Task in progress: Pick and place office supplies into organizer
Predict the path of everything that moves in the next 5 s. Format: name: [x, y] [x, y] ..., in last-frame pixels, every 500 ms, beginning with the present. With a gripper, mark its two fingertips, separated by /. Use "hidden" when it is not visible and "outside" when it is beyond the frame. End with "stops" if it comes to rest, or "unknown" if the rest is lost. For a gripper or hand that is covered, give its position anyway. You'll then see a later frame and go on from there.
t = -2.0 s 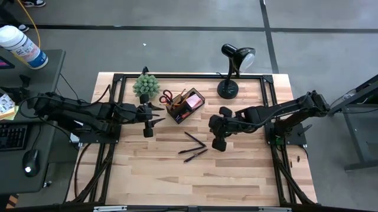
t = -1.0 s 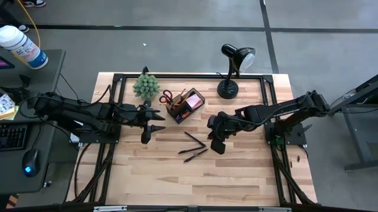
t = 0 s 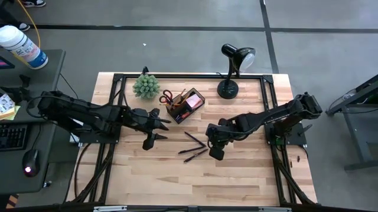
robot's left gripper: [168, 131]/[167, 138] [168, 133]/[166, 140] [168, 133]/[166, 140] [168, 133]/[166, 140] [168, 132]/[167, 139] [168, 132]/[167, 139] [166, 141]/[164, 147] [167, 155]/[165, 160] [172, 156]/[170, 161] stops
robot's right gripper: [211, 144]/[212, 143] [211, 142]/[211, 141] [214, 145]/[214, 144] [218, 144]/[218, 143] [212, 144]/[212, 143] [214, 145]/[214, 144] [215, 142]/[215, 142] [216, 147]/[216, 147] [218, 146]/[218, 146] [218, 150]/[218, 150] [214, 153]/[215, 149]

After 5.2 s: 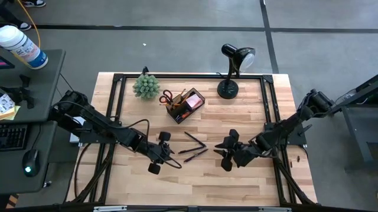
robot's right gripper: [213, 151]/[214, 147] [213, 150]/[214, 147] [215, 153]/[215, 150] [214, 154]/[214, 153] [214, 150]/[214, 149] [215, 153]/[215, 152] [215, 152]/[215, 152] [205, 156]/[205, 155] [205, 164]/[204, 163] [205, 155]/[203, 151] [206, 154]/[204, 150]

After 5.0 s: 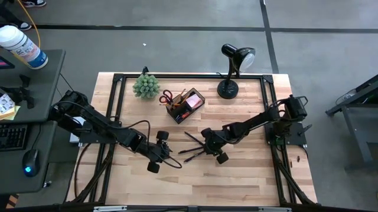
black pen: [196, 155] [196, 157] [196, 156] [191, 150] [184, 127] [177, 116] [176, 112] [176, 111] [176, 110] stops
robot's left gripper: [172, 153]/[170, 157] [172, 152]/[170, 157] [171, 154]/[170, 159] [170, 157]/[168, 161] [164, 141]/[163, 146] [163, 124]/[165, 129] [163, 115]/[166, 120] [172, 106]/[175, 117] [172, 100]/[175, 109] [176, 103]/[178, 110] [175, 101]/[177, 105]
robot's right gripper: [206, 154]/[204, 150] [206, 153]/[206, 152] [206, 153]/[205, 152] [200, 145]/[200, 144] [195, 127]/[195, 126] [186, 118]/[186, 117] [183, 115]/[183, 114] [183, 114]/[183, 113] stops

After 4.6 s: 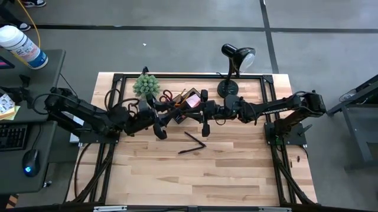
black pen: [177, 109] [177, 108] [178, 108] [179, 107] [178, 103] [178, 101] [180, 102] [180, 102] [178, 103] stops
robot's left gripper: [176, 103]/[178, 109] [175, 101]/[177, 104] [175, 102]/[176, 102] [175, 102]/[176, 103] [173, 99]/[174, 99] [177, 91]/[178, 92] [184, 96]/[184, 97] [181, 97]/[182, 98] [180, 95]/[181, 96] [181, 96]/[182, 97] [181, 95]/[183, 98]
robot's right gripper: [183, 114]/[183, 112] [183, 111]/[183, 110] [183, 112]/[183, 110] [183, 112]/[184, 106] [193, 98]/[196, 90] [197, 106]/[199, 98] [197, 112]/[199, 103] [197, 114]/[199, 105] stops

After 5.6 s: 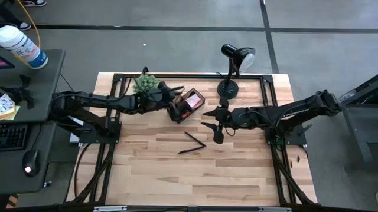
robot's left gripper: [182, 94]/[186, 101] [183, 119]/[184, 127] [183, 132]/[184, 141] [184, 127]/[185, 136] [179, 118]/[179, 128] [178, 115]/[179, 125] [178, 114]/[179, 124] [170, 105]/[173, 115] [165, 103]/[168, 113] stops
robot's right gripper: [200, 123]/[202, 115] [197, 135]/[200, 128] [198, 142]/[201, 137] [198, 142]/[202, 136] [198, 143]/[201, 137] [199, 145]/[202, 141] [199, 145]/[200, 144] [199, 145]/[199, 144] [198, 143]/[198, 142] [195, 144]/[195, 144] [193, 143]/[195, 140]

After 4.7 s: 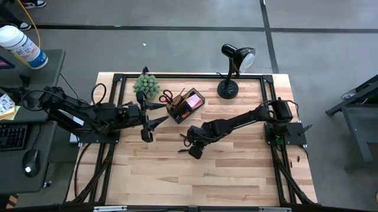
black pen: [191, 140] [191, 140] [191, 140] [191, 140] [191, 140] [190, 141] [185, 140] [179, 129] [174, 112] [170, 95] [161, 83]
robot's left gripper: [167, 106]/[169, 117] [166, 103]/[168, 113] [165, 101]/[168, 111] [165, 101]/[168, 111] [164, 100]/[168, 110] [164, 100]/[168, 110] [152, 91]/[155, 101] [143, 90]/[145, 101] [141, 96]/[142, 108] [146, 103]/[146, 113] [143, 90]/[146, 100]
robot's right gripper: [194, 145]/[195, 143] [195, 142]/[197, 138] [196, 143]/[198, 139] [195, 142]/[197, 138] [196, 144]/[198, 140] [197, 146]/[198, 145] [191, 142]/[191, 142] [185, 132]/[186, 132] [187, 112]/[188, 111] [181, 98]/[182, 97] [167, 88]/[167, 87]

